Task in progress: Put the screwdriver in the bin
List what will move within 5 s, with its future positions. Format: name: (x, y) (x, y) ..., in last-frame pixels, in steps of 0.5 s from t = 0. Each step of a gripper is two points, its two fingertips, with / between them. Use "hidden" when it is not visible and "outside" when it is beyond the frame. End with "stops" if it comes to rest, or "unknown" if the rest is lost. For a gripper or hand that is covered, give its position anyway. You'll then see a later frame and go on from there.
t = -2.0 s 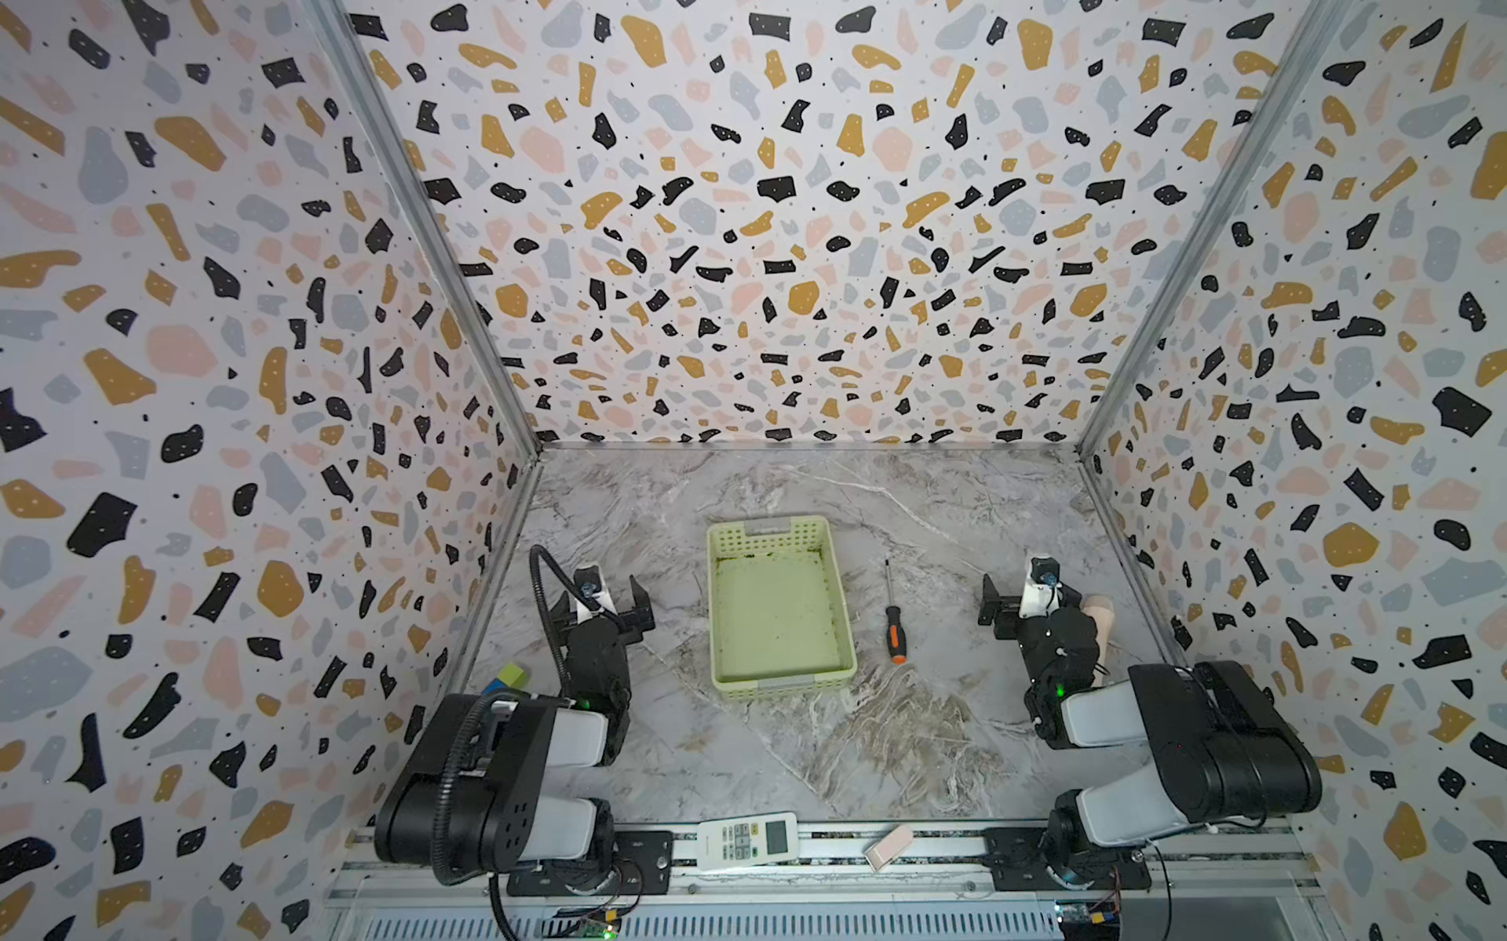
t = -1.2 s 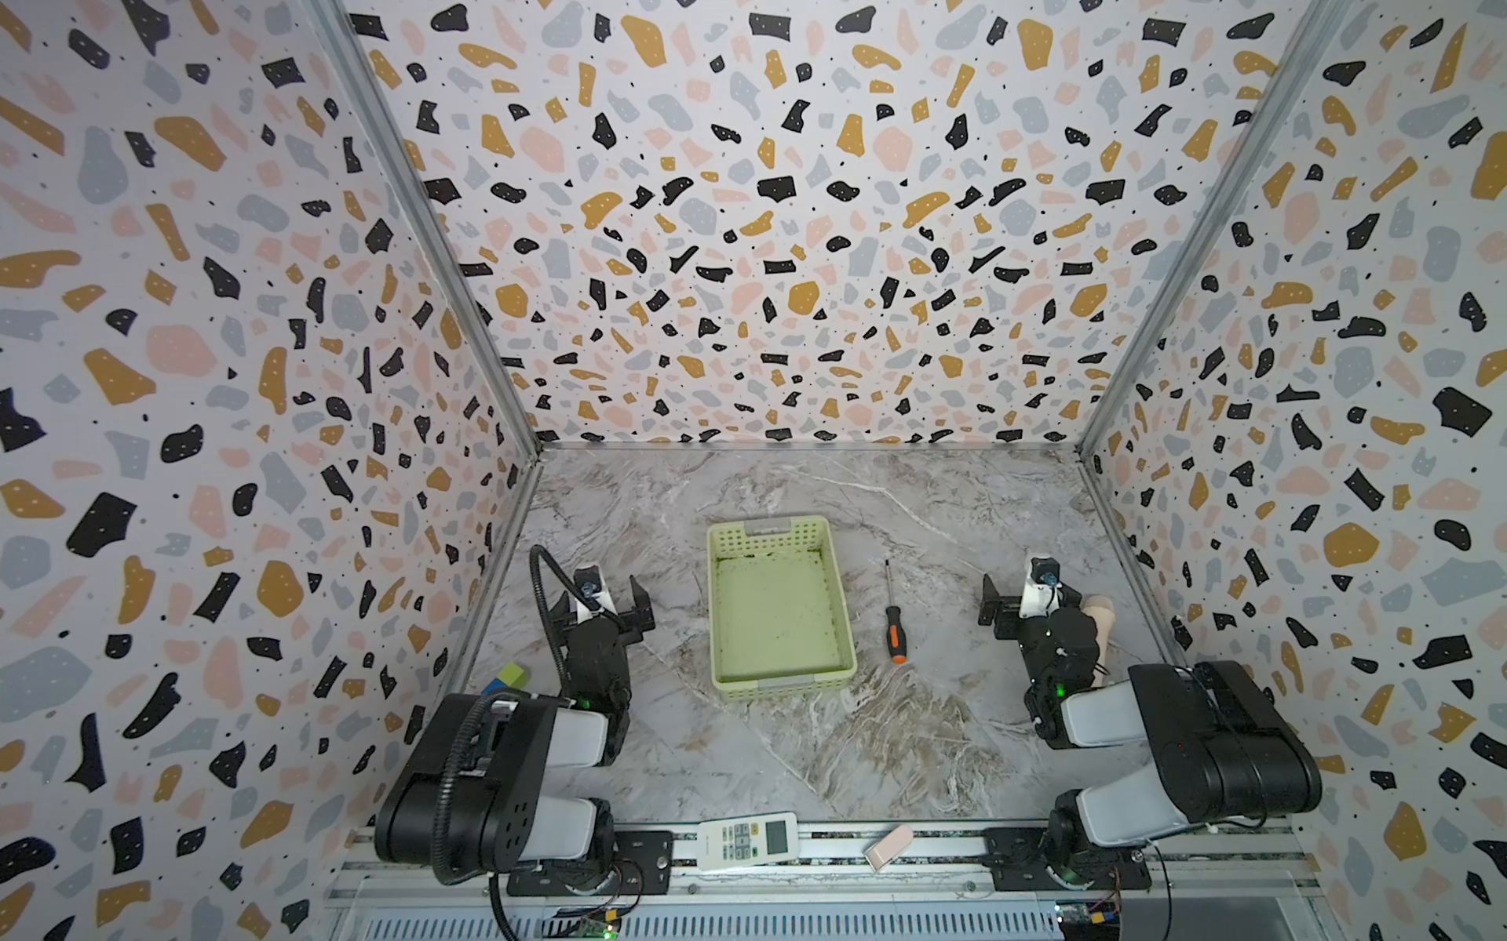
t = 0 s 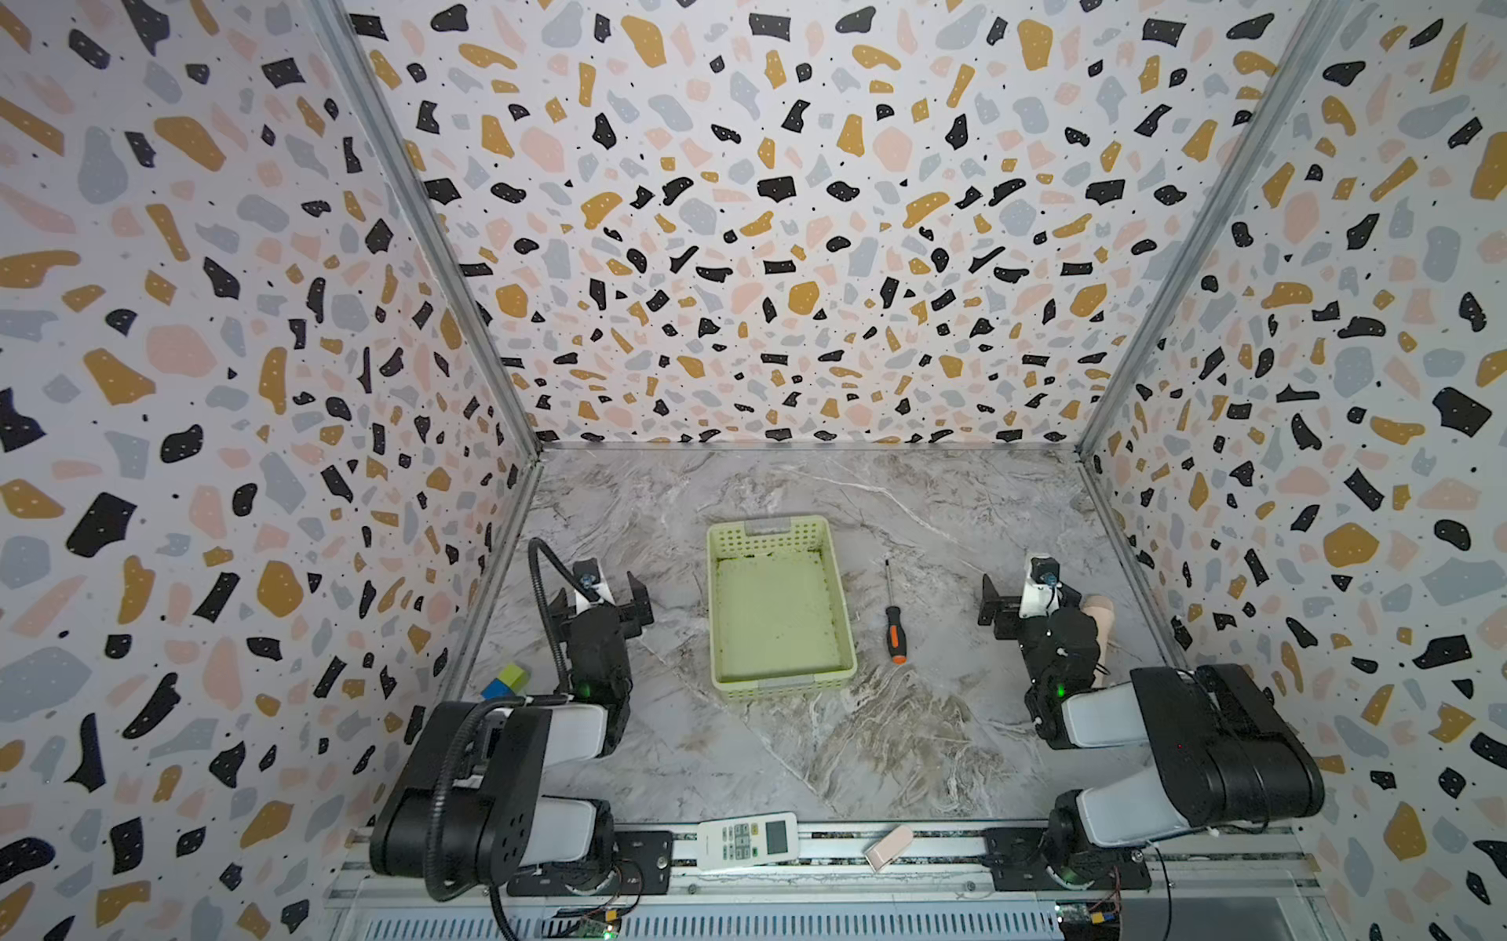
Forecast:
left gripper: (563, 583)/(631, 572) (529, 490)/(614, 472) (561, 492)/(645, 482) (593, 507)/(667, 502) (605, 523)/(673, 518) stops
right gripper: (987, 574)/(1060, 581) (991, 528)/(1077, 539) (976, 531)/(1061, 539) (908, 572)/(979, 572) (874, 604)/(934, 599) (874, 614)/(928, 609) (874, 626)/(923, 621) (878, 623)/(916, 619) stops

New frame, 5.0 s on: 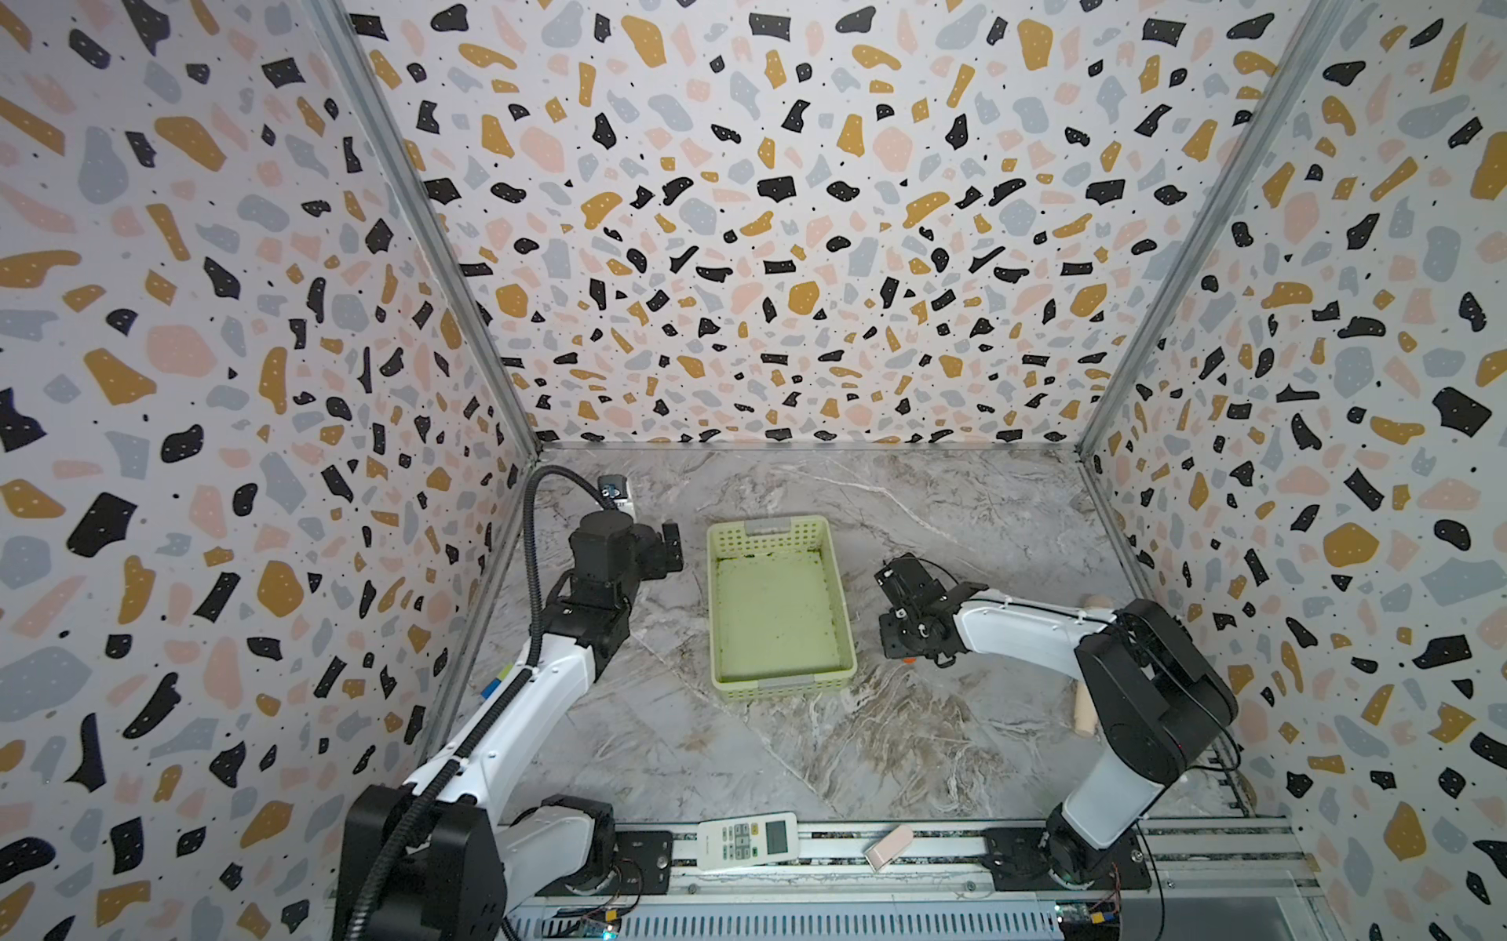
black and orange screwdriver: (897, 616) hidden (857, 555) hidden hidden hidden (787, 614) stops
left gripper: (605, 525)/(673, 522) (605, 525)/(673, 522) (605, 525)/(673, 522) (605, 525)/(673, 522) (605, 525)/(673, 522) (605, 525)/(673, 522) (605, 525)/(673, 522) (605, 525)/(673, 522) (602, 524)/(671, 522) (581, 542)/(651, 532) (555, 580)/(626, 561)
right gripper: (888, 626)/(907, 623) (891, 616)/(910, 613) (867, 595)/(886, 591) (823, 600)/(842, 595) (777, 628)/(796, 621) (774, 620)/(800, 611) (771, 611)/(804, 602) (772, 559)/(814, 550) (864, 533)/(915, 530) (933, 555)/(993, 556) (958, 570)/(1024, 574)

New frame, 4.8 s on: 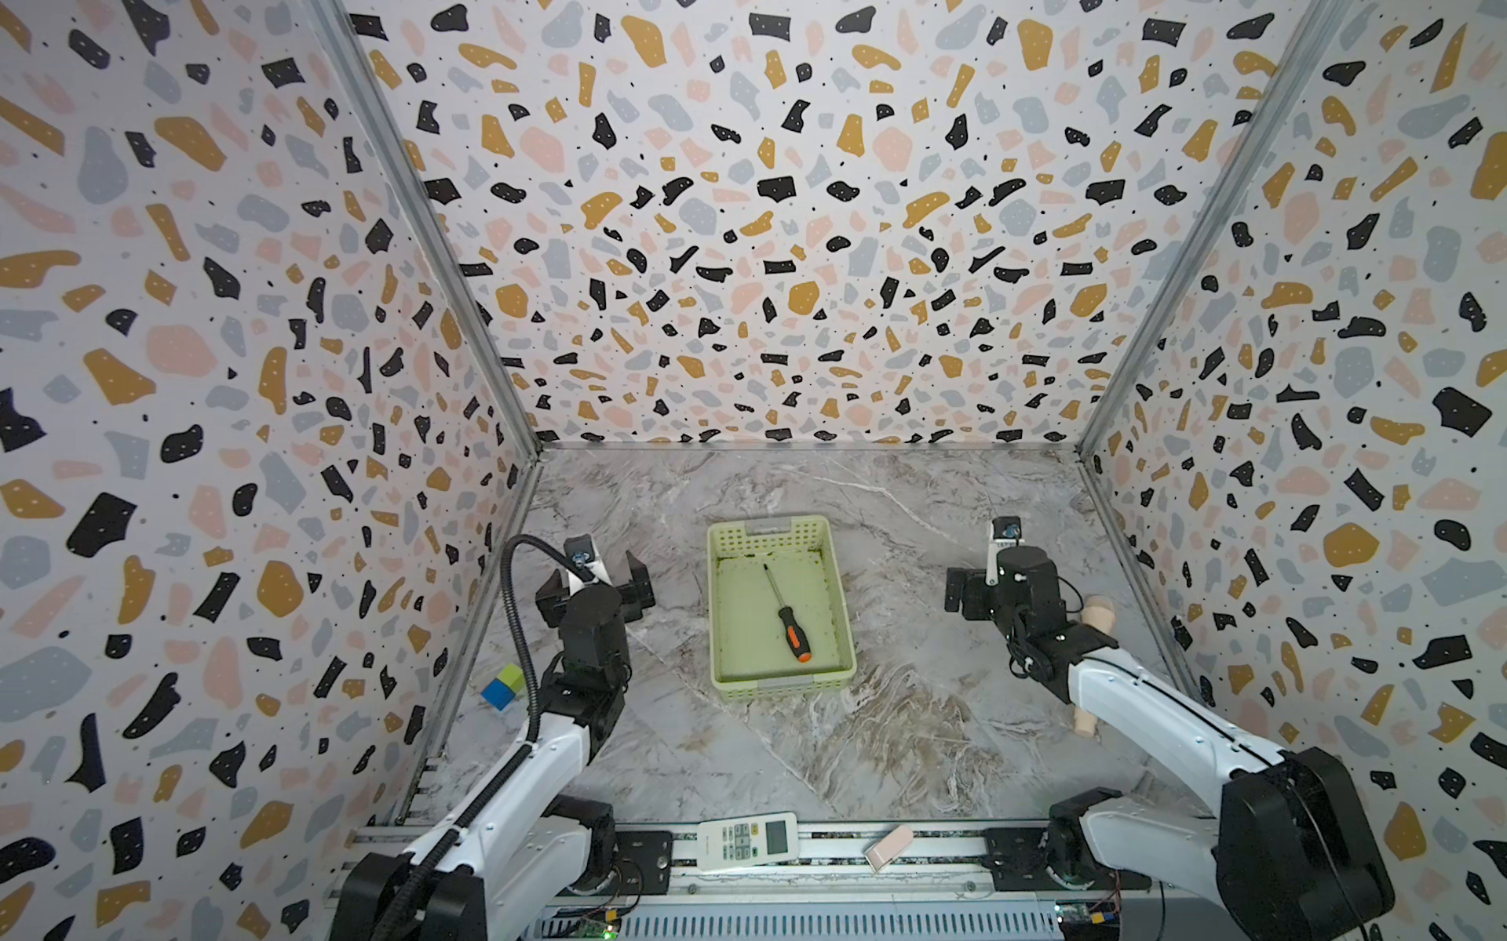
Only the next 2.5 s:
right gripper: (949, 569)/(1013, 572) (971, 571)/(1040, 578) (981, 573)/(1053, 580) stops

